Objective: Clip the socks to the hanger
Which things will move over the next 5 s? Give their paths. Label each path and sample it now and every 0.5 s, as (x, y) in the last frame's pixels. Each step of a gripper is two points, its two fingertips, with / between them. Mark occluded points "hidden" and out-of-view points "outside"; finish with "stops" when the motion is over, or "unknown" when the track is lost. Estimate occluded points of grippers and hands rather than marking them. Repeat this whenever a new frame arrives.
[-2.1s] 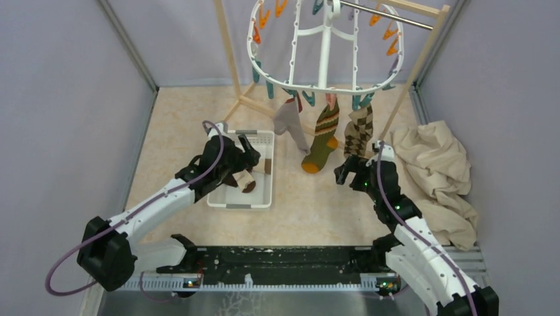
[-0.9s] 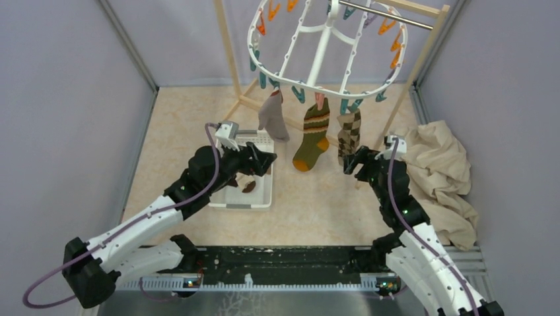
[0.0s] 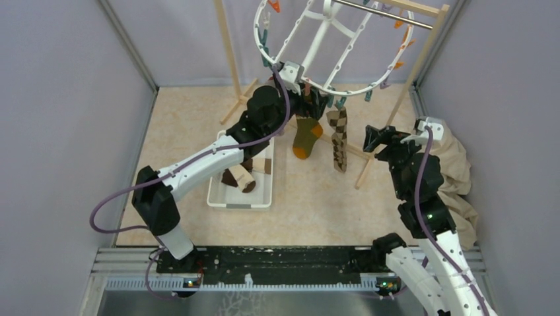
white round clip hanger: (333, 31) (323, 22) (307, 21) (299, 22) (300, 28) (304, 30) (312, 23) (305, 24) (299, 24) (293, 22) (288, 22)
grey sock: (267, 100) hidden (262, 104) (253, 102) (254, 104) (248, 83) (253, 64) (245, 65) (241, 73) (241, 81) (243, 92)
olive striped sock with orange toe: (306, 129) (292, 115) (294, 125) (289, 126) (289, 129) (274, 125) (272, 113) (265, 105) (266, 107) (271, 109) (276, 108)
brown argyle sock: (339, 138) (326, 124) (325, 124) (322, 121) (319, 128) (300, 128) (295, 131) (289, 126) (292, 127) (300, 122) (310, 116)
robot's left gripper: (304, 84)/(328, 94) (273, 73)/(298, 79) (243, 61)/(271, 64) (248, 69)/(274, 73) (261, 78)/(285, 84) (297, 99)/(319, 110) (293, 81)/(318, 87) (285, 84)/(310, 88) (290, 85)/(312, 92) (297, 89)/(315, 95) (286, 82)/(305, 86)
robot's right gripper: (368, 125)/(391, 129) (359, 90)/(381, 95) (355, 76)/(373, 81) (344, 73)/(359, 76) (332, 83)/(345, 83) (311, 104)/(322, 102) (330, 110)/(344, 107) (341, 100)/(359, 98) (331, 102)/(346, 100) (331, 104)/(346, 102) (335, 102)/(349, 100)

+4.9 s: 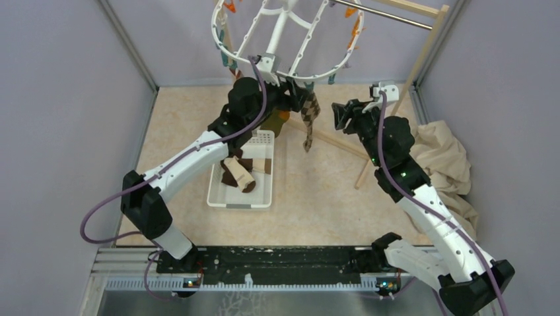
brown argyle sock: (309, 117) (312, 113) (296, 120) stops
robot's left gripper: (290, 84)/(309, 89) (271, 78)/(292, 81) (263, 79)/(285, 81) (260, 81)/(283, 82) (260, 81)/(282, 82) (258, 79)/(281, 80) (253, 78)/(276, 78) (245, 77)/(267, 75) (245, 77)/(267, 75) (251, 75)/(272, 76) (251, 73)/(273, 74)
robot's right gripper: (334, 103)/(349, 101) (336, 101)/(350, 100) (326, 102)/(342, 100) (315, 102)/(333, 92) (308, 106)/(320, 95) (312, 97)/(326, 86) (322, 94)/(338, 84) (341, 84)/(357, 80) (322, 80)/(336, 76) (297, 97)/(310, 90) (289, 101)/(301, 94)

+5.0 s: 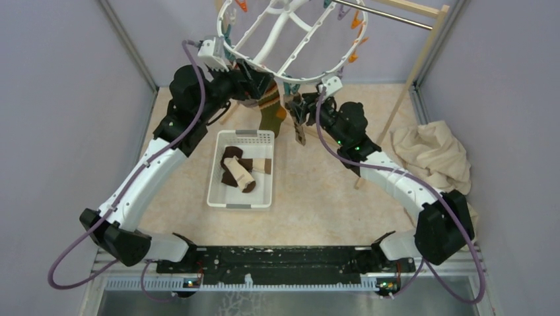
white round clip hanger: (292, 24) (292, 26) (296, 33) (301, 34) (308, 32) (304, 27) (299, 25) (295, 24) (297, 29) (312, 29) (310, 27)
olive striped sock with orange toe: (272, 108) (264, 106) (251, 98) (253, 95) (265, 96) (258, 102) (258, 103) (261, 104) (259, 101) (261, 101) (272, 94)
brown argyle sock: (297, 118) (282, 129) (254, 130) (254, 126) (260, 133) (278, 119) (281, 113) (278, 109) (269, 122) (272, 121) (270, 109)
robot's left gripper: (251, 73)/(272, 74) (249, 72)/(271, 73) (247, 72)/(269, 73) (245, 60)/(270, 60) (250, 64)/(275, 62) (250, 65)/(275, 63) (251, 65)/(276, 64) (252, 66)/(277, 65) (240, 58)/(267, 57) (272, 66)/(297, 68) (270, 66)/(296, 68)
robot's right gripper: (289, 101)/(301, 94) (271, 111)/(277, 107) (237, 113)/(243, 106) (235, 109)/(244, 100) (251, 127)/(261, 115) (283, 121)/(295, 108) (323, 93)/(334, 88) (305, 89)/(315, 85) (287, 96)/(295, 91) (284, 99)/(292, 94) (295, 97)/(304, 91)

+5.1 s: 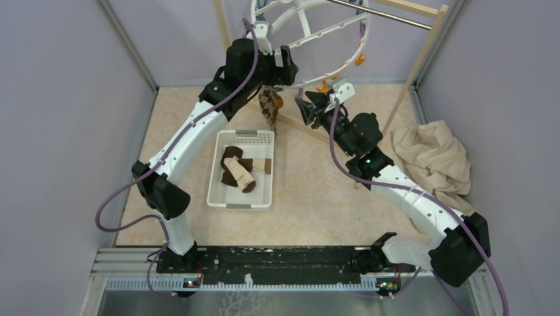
olive striped sock with orange toe: (274, 93) (273, 93) (272, 93) (271, 93) (270, 93) (269, 93) (268, 93) (267, 93) (266, 93) (263, 92) (259, 90)
brown argyle sock: (270, 107) (269, 108) (269, 109) (269, 110) (269, 111) (269, 112) (269, 113) (269, 114) (269, 116) (269, 118) (269, 122)
robot's right gripper: (296, 98)/(305, 92) (311, 102)/(324, 95) (303, 111)/(318, 100) (300, 120)/(309, 107) (296, 117)/(304, 103) (298, 105)/(307, 92) (295, 102)/(303, 92) (297, 99)/(299, 97) (291, 105)/(297, 96) (294, 100)/(296, 97) (293, 104)/(296, 100)

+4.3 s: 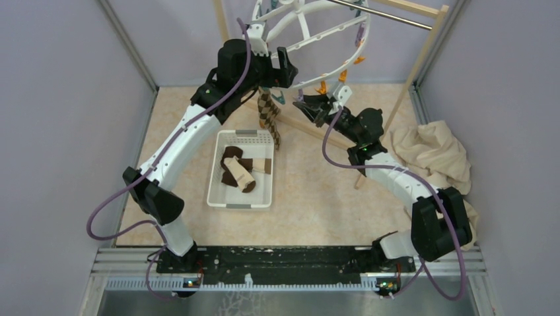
grey sock: hidden hidden hidden hidden (227, 57) (229, 57) (232, 58) (235, 59) (238, 59) (241, 60) (244, 61)
olive striped sock with orange toe: (265, 93) (261, 91) (257, 89) (253, 88) (249, 86) (249, 86) (250, 86) (251, 87) stops
brown argyle sock: (269, 116) (269, 120) (269, 124) (269, 128) stops
robot's left gripper: (272, 67)/(296, 70) (272, 68)/(297, 71) (258, 76)/(283, 81) (268, 93)/(290, 95) (274, 106)/(293, 107) (283, 103)/(300, 109) (287, 102)/(303, 111) (265, 91)/(289, 99) (282, 98)/(303, 109) (285, 97)/(303, 106) (293, 100)/(297, 102)

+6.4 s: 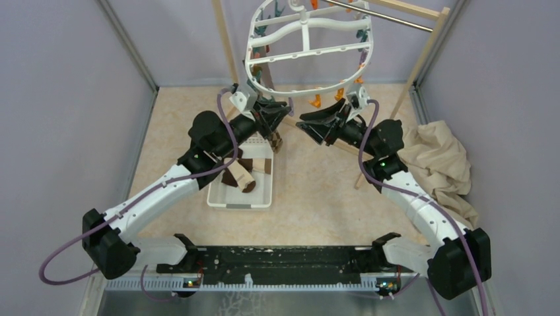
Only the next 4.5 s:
white round clip hanger: (309, 42) (305, 42) (301, 42) (296, 42) (292, 42) (288, 42) (284, 42) (280, 42) (275, 42) (273, 42)
grey sock: (252, 63) (247, 64) (241, 65) (236, 67) (230, 68) (225, 69) (220, 70) (214, 71) (209, 73) (206, 73)
olive striped sock with orange toe: (259, 89) (255, 89) (251, 90) (247, 90) (243, 91) (239, 91) (235, 91) (230, 92) (226, 92) (224, 93)
brown argyle sock: (271, 128) (270, 129) (269, 130) (268, 131) (267, 132) (266, 133) (265, 134) stops
wooden rack with metal rod: (327, 80) (326, 81) (325, 82) (324, 83) (322, 84) (321, 84) (320, 85) stops
robot's left gripper: (288, 105)/(291, 108) (294, 113)/(296, 117) (295, 116)/(297, 119) (295, 116)/(297, 119) (290, 112)/(292, 115) (292, 114)/(293, 116) (290, 111)/(291, 112) stops
robot's right gripper: (297, 121)/(300, 115) (293, 113)/(296, 107) (292, 109)/(293, 107) (293, 107)/(293, 107) (294, 105)/(294, 105) (292, 109)/(296, 103) (288, 105)/(292, 99) (294, 104)/(297, 98) (288, 103)/(291, 97) (285, 99)/(287, 94)

